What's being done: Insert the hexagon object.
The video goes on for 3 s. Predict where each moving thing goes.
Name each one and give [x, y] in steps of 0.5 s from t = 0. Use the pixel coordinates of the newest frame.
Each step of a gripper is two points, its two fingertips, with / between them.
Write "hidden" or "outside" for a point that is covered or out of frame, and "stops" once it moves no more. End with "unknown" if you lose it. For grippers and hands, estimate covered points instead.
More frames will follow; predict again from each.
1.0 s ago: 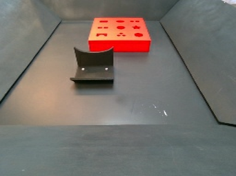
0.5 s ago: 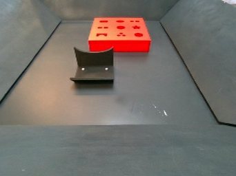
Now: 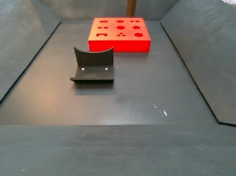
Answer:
brown hexagonal peg: [131, 6] [138, 12] [140, 21] [140, 25] [142, 30] [144, 32] [147, 33]
red shape-sorting block: [119, 35] [119, 35] [119, 35] [120, 35] [122, 35] [125, 35] [127, 35]
robot gripper: outside [133, 7]/[145, 8] [135, 18]/[146, 18] [135, 21]/[145, 22] [138, 26]/[147, 27] [140, 29]/[150, 29] [142, 29]/[152, 30]

